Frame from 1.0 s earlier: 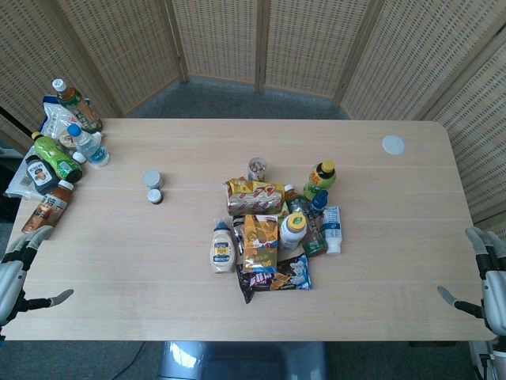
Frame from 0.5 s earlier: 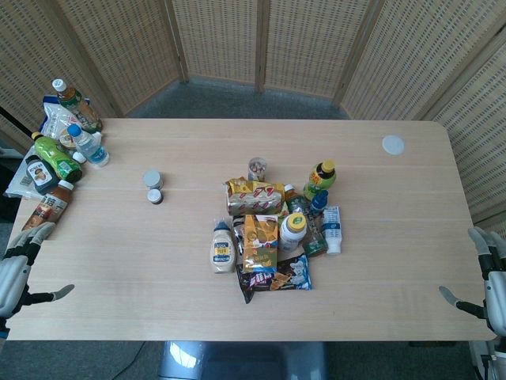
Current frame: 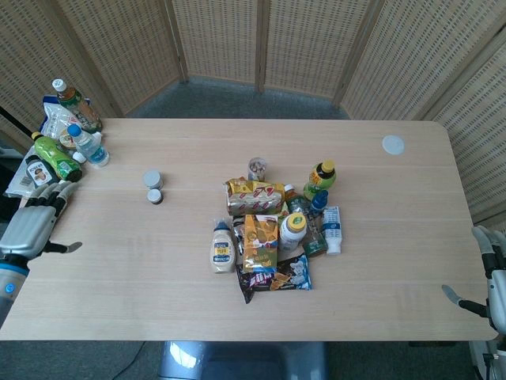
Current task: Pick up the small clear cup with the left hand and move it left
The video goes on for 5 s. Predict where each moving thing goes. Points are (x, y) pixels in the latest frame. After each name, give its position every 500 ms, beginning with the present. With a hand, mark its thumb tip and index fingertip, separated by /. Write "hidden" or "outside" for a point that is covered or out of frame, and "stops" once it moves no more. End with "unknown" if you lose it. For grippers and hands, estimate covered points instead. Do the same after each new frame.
small clear cup: (153, 180) (153, 180) (153, 180) (153, 180) (153, 180) (153, 180) hidden hidden (123, 230) stops
small dark jar with white lid: (156, 197) (156, 197) (156, 197) (156, 197) (156, 197) (156, 197) hidden (149, 221) stops
left robot hand: (81, 244)/(77, 184) (111, 210)/(110, 157) (135, 202)/(137, 153) (149, 204)/(153, 158) (157, 205)/(162, 160) (165, 210)/(170, 165) (167, 222)/(173, 177) (156, 240)/(161, 196) (136, 241)/(147, 193) (112, 254)/(121, 206) (122, 248)/(128, 200)
right robot hand: (443, 286)/(474, 228) (448, 282)/(479, 226) (452, 278)/(484, 223) (459, 275)/(494, 221) (461, 275)/(498, 222) (463, 275)/(500, 221) (463, 276)/(500, 221) (463, 276)/(500, 222) (465, 276)/(503, 222) (459, 277)/(496, 222) (460, 277)/(498, 222)

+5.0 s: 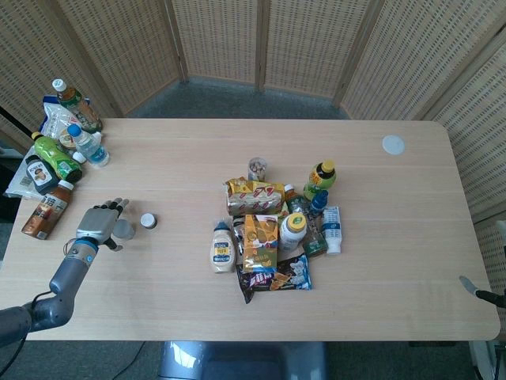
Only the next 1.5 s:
small clear cup: (123, 230) (123, 230) (117, 218) (113, 203)
left robot hand: (122, 248)/(128, 200) (126, 242)/(129, 219) (121, 229)/(121, 207) (117, 214)/(115, 191)

